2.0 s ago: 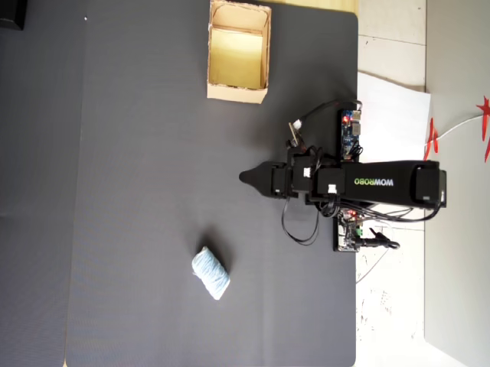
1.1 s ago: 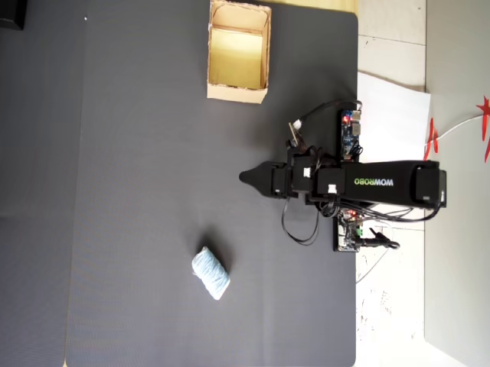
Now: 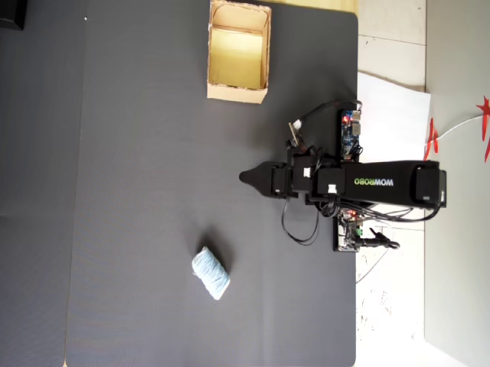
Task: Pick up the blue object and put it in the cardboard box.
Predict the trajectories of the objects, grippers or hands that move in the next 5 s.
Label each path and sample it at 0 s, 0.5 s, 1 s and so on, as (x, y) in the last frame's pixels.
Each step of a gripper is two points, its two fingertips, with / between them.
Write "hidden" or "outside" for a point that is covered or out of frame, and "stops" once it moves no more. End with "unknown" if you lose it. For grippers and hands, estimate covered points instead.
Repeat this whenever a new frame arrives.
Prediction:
black robot gripper: (240, 177)/(243, 177) (240, 177)/(243, 177) (240, 177)/(243, 177) (240, 179)/(243, 180) (241, 196)/(244, 195) (245, 233)/(249, 225) (241, 261)/(248, 240) (223, 293)/(234, 264) (207, 283)/(226, 264) (201, 280)/(224, 265) (206, 272)/(225, 260)

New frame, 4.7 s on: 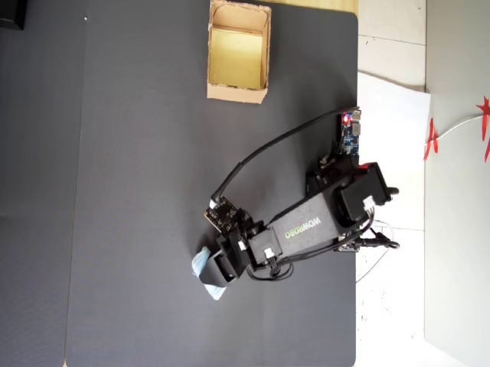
light blue yarn spool: (211, 273) (212, 274) (213, 274) (214, 275) (214, 276) (214, 275) (210, 244) (204, 192) (215, 116) (227, 68) (226, 65)
black robot gripper: (201, 280)/(224, 265) (209, 267)/(225, 257) (216, 254)/(227, 249) (223, 248)/(228, 245) (219, 279)/(228, 264) (212, 295)/(226, 275) (206, 262)/(219, 248) (198, 206)/(208, 201) (207, 120)/(213, 131) (228, 49)/(230, 81) (224, 71)/(228, 97)

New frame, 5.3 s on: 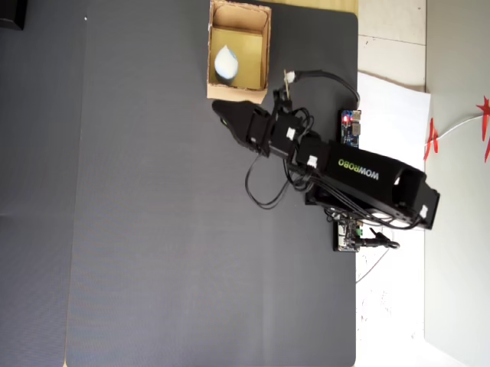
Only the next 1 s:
black robot gripper: (214, 104)/(221, 119) (234, 188)/(238, 188) (240, 193)/(243, 192)

